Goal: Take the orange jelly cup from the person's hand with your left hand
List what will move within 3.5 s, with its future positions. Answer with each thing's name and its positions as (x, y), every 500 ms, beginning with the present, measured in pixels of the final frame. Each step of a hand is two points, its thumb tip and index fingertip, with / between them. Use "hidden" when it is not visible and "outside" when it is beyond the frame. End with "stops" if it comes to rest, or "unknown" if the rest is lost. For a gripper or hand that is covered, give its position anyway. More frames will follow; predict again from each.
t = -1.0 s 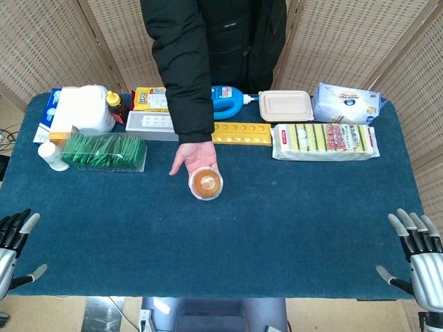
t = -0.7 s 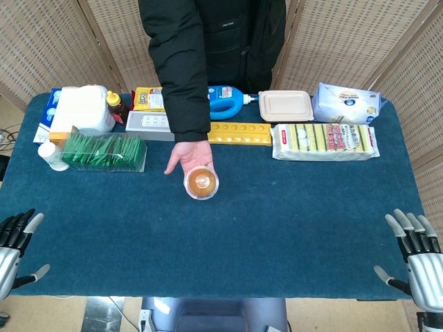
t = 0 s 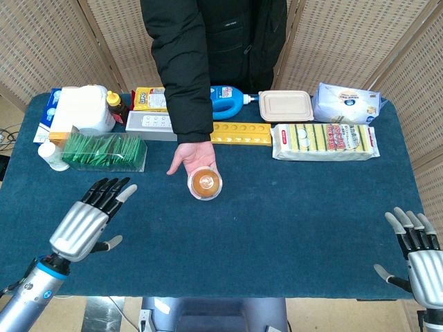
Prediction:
orange jelly cup: (205, 183) (206, 183) (206, 184) (205, 186) (203, 188) (181, 195) (144, 199) (134, 199)
left robot hand: (121, 237)/(136, 186) (176, 216)/(203, 172) (204, 204)/(226, 162) (207, 203)/(225, 159) (207, 203)/(220, 170) (184, 210)/(194, 183) (147, 213)/(155, 187) (137, 211)/(143, 186)
person's hand: (167, 174)/(200, 192) (168, 174)/(201, 192) (166, 173)/(200, 192) (164, 174)/(198, 194) (162, 176)/(196, 196) (164, 176)/(197, 195) (170, 169)/(199, 188) (169, 164)/(197, 183)

